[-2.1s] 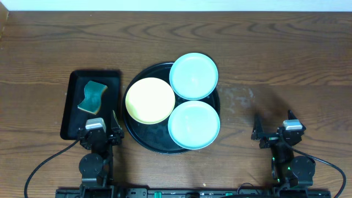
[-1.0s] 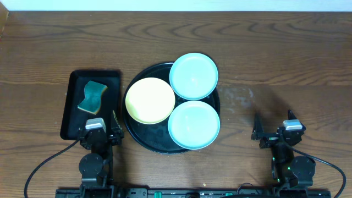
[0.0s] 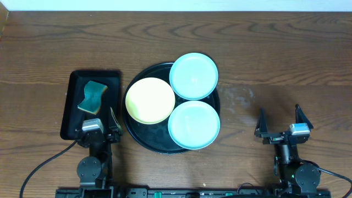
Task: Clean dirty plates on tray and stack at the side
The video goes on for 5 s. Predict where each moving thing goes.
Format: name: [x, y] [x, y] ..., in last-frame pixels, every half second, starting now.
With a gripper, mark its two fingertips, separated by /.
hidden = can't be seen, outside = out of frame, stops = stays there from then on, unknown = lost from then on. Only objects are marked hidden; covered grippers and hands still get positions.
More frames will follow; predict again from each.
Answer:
robot's left gripper: [85, 113]/[109, 108] [73, 95]/[100, 92] [75, 69]/[102, 70] [105, 69]/[126, 70] [99, 73]/[120, 72] [71, 82]/[93, 75] [69, 82]/[91, 75] [69, 82]/[91, 75] [80, 91]/[97, 88] [90, 101]/[104, 101] [89, 102]/[102, 101]
robot's right gripper: [261, 108]/[295, 105] [267, 90]/[305, 83] [252, 67]/[283, 57] [239, 69]/[263, 64] [198, 67]/[212, 68] [177, 87]/[184, 87] [173, 97]/[178, 96] [173, 99]/[175, 99] stops

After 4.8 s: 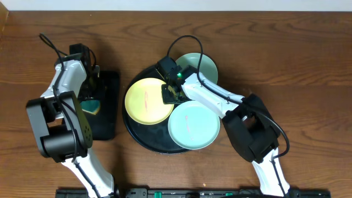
green and yellow sponge: [92, 97] [92, 98] [93, 99] [94, 99] [96, 102] stops
robot's left gripper: [88, 101]/[101, 101] [89, 101]/[101, 101] [92, 100]/[99, 99] [96, 101]/[97, 101] [91, 92]/[91, 91] [111, 83]/[112, 83] [81, 89]/[97, 87] [93, 103]/[107, 102] [94, 104]/[107, 104] [89, 98]/[105, 97] [91, 106]/[107, 105]

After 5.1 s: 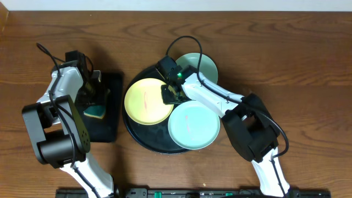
green and yellow sponge: [97, 103] [92, 99] [90, 98] [96, 103] [114, 99] [140, 103] [147, 103] [145, 107] [142, 105] [146, 106] [146, 104]
robot's left gripper: [93, 106]/[105, 105] [97, 105]/[99, 105] [89, 93]/[90, 92] [93, 101]/[95, 100] [119, 89]/[121, 88] [147, 100]/[148, 100] [156, 101]/[158, 101] [141, 104]/[142, 104] [151, 106]/[153, 106] [143, 105]/[144, 105] [155, 100]/[156, 99]

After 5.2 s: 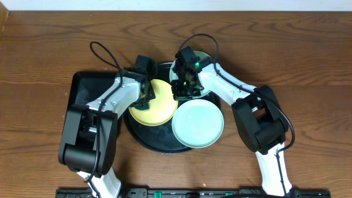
green and yellow sponge: [143, 101] [153, 108] [127, 102] [100, 96] [93, 98] stops
yellow plate: [153, 102] [153, 103] [153, 103] [153, 103] [154, 95] [157, 89] [159, 86] [162, 83] [204, 69] [230, 79] [247, 99]
robot's left gripper: [139, 100]/[141, 99] [158, 106]/[159, 105] [135, 94]/[137, 93] [93, 91]/[95, 91] [85, 94]/[86, 94] [84, 94]/[86, 93] [84, 93]/[86, 93] [85, 95]/[87, 94] [85, 94]/[87, 93] stops
robot's right gripper: [175, 99]/[175, 99] [175, 98]/[175, 98] [176, 98]/[176, 98] [175, 99]/[175, 99] [175, 85]/[175, 85] [176, 70]/[176, 70] [169, 67]/[169, 67] [180, 73]/[180, 73] [224, 62]/[224, 62] [272, 87]/[272, 87] [268, 100]/[277, 103]

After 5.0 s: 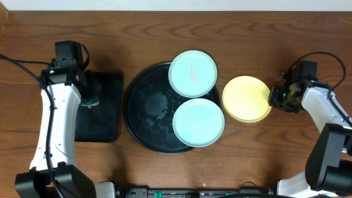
green and yellow sponge: [91, 96] [91, 96] [91, 96] [92, 96] [97, 96] [102, 96] [113, 99] [127, 106] [142, 112] [154, 117] [148, 121]
light blue plate: [199, 122] [199, 122] [194, 123] [188, 124] [180, 123] [173, 122] [167, 121] [162, 118] [157, 115] stops
robot's left gripper: [84, 91]/[86, 90] [84, 91]/[86, 90] [84, 91]/[86, 90] [86, 91]/[88, 90] [92, 92]/[94, 92] [100, 90]/[102, 89] [100, 90]/[102, 89] [112, 98]/[114, 97] [141, 108]/[143, 107] [158, 115]/[159, 115] [145, 122]/[147, 121]
robot's right gripper: [268, 100]/[277, 103] [236, 97]/[250, 99] [214, 117]/[224, 116] [204, 113]/[204, 113] [182, 112]/[188, 112] [184, 110]/[195, 107] [190, 113]/[190, 113] [179, 110]/[179, 110] stops

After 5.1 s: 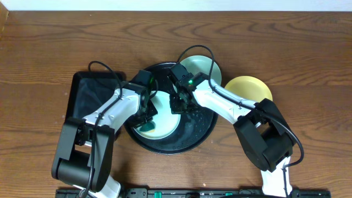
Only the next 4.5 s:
green and yellow sponge: [146, 122] [145, 115] [149, 113] [154, 115] [153, 116] [150, 114] [129, 107] [104, 104] [98, 103] [98, 103]
light blue plate: [156, 115] [155, 115] [155, 114] [155, 114] [155, 114] [155, 114] [155, 110] [157, 103] [161, 91] [165, 82]
robot's left gripper: [145, 122]/[146, 121] [154, 107]/[156, 107] [146, 113]/[148, 113] [157, 110]/[159, 110] [154, 116]/[155, 116] [150, 105]/[152, 105] [128, 93]/[129, 93] [94, 98]/[95, 97] stops
robot's right gripper: [179, 110]/[179, 110] [179, 110]/[179, 110] [178, 110]/[178, 110] [179, 110]/[179, 110] [179, 110]/[179, 110] [179, 110]/[179, 110] [179, 110]/[179, 110] [179, 97]/[179, 97] [183, 81]/[183, 81] [181, 78]/[181, 78]

